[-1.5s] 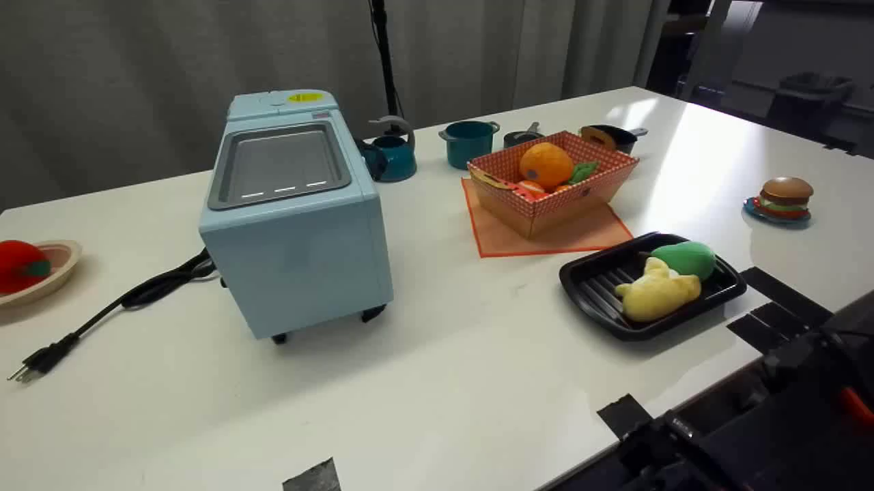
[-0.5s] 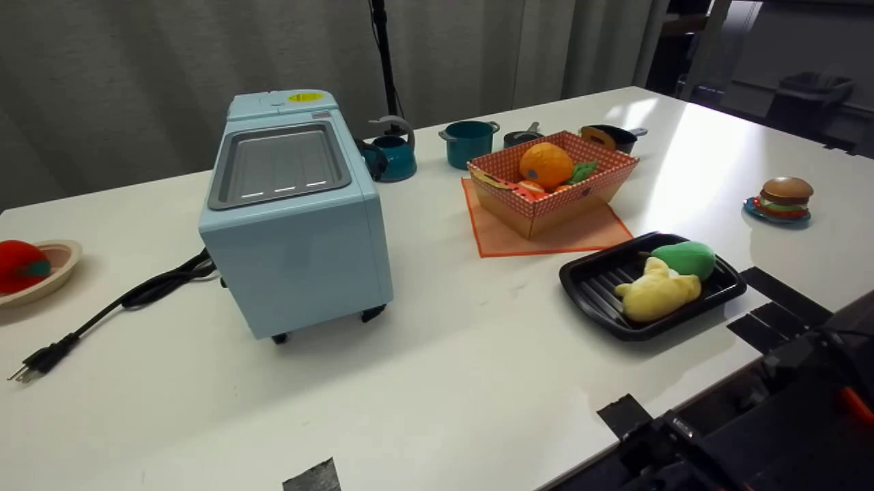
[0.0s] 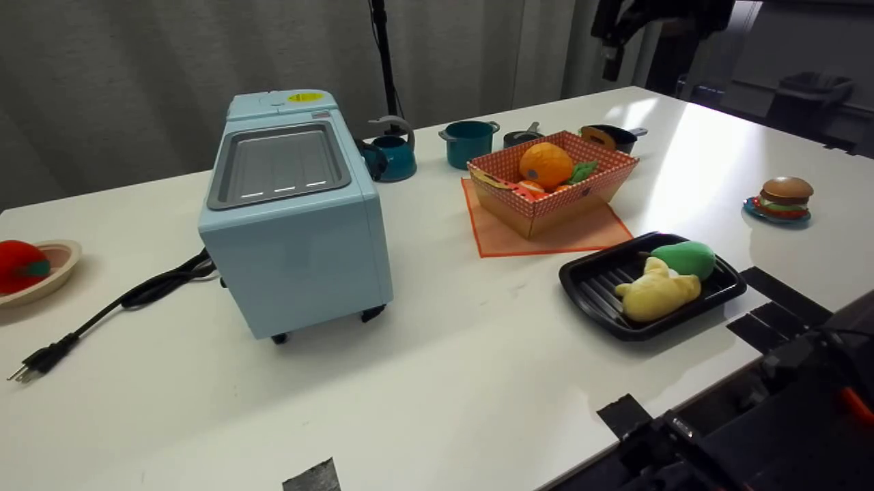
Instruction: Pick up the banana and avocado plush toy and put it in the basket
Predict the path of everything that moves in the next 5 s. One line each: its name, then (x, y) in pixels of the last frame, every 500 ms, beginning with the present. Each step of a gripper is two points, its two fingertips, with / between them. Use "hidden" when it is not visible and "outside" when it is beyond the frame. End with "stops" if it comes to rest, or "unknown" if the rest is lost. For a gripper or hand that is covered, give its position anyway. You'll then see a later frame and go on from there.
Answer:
green avocado plush toy: (683, 261) (683, 261) (683, 261) (683, 261) (683, 261) (685, 262) (680, 255) (652, 206) (622, 111) (593, 75) (581, 97)
gripper: (679, 72)/(615, 80) (693, 155)/(631, 160) (713, 207)/(650, 214) (716, 235)/(654, 243) (710, 249)/(649, 256) (708, 258)/(654, 264) (687, 257)/(665, 259) (659, 210)/(647, 211) (627, 104)/(615, 106) (600, 72)/(588, 74) (605, 71)/(564, 77)

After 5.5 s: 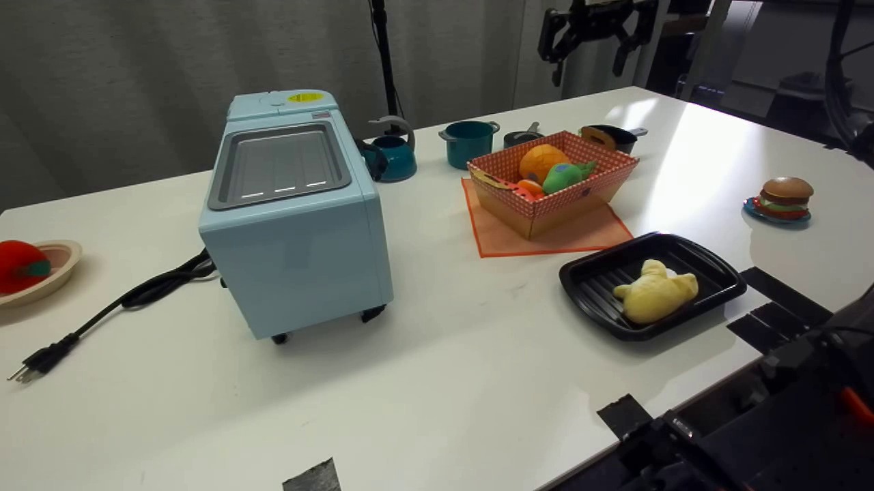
yellow banana plush toy: (655, 293) (655, 293) (655, 293) (655, 293) (655, 293) (656, 294) (656, 295) (649, 273) (632, 211) (596, 100) (557, 57)
gripper: (614, 74)/(559, 83) (633, 120)/(575, 128) (658, 178)/(598, 184) (680, 225)/(618, 234) (684, 254)/(623, 264) (688, 272)/(627, 283) (682, 289)/(636, 298) (662, 283)/(648, 285) (642, 207)/(636, 208) (602, 76)/(596, 78) (570, 23)/(560, 25)

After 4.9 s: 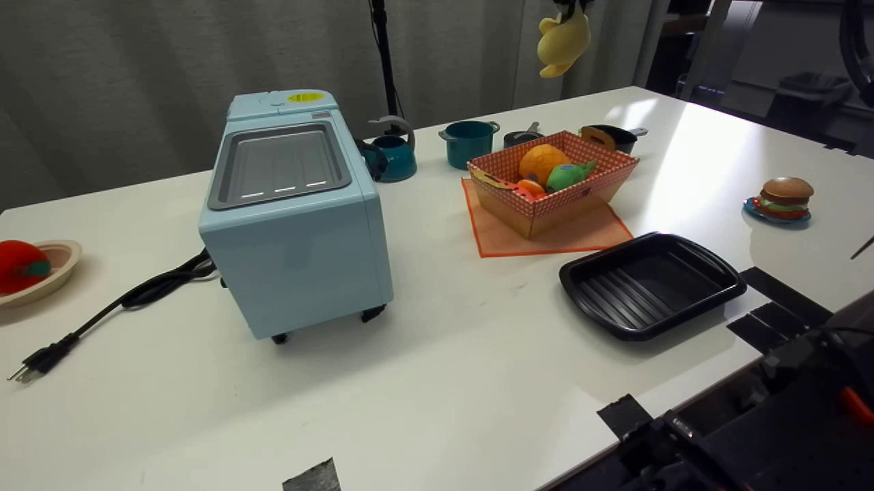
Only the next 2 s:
yellow banana plush toy: (563, 41) (540, 102) (520, 155) stops
gripper: (574, 28)/(567, 29) (579, 16)/(544, 21) (594, 1)/(536, 10) outside/(537, 2) outside/(537, 2)

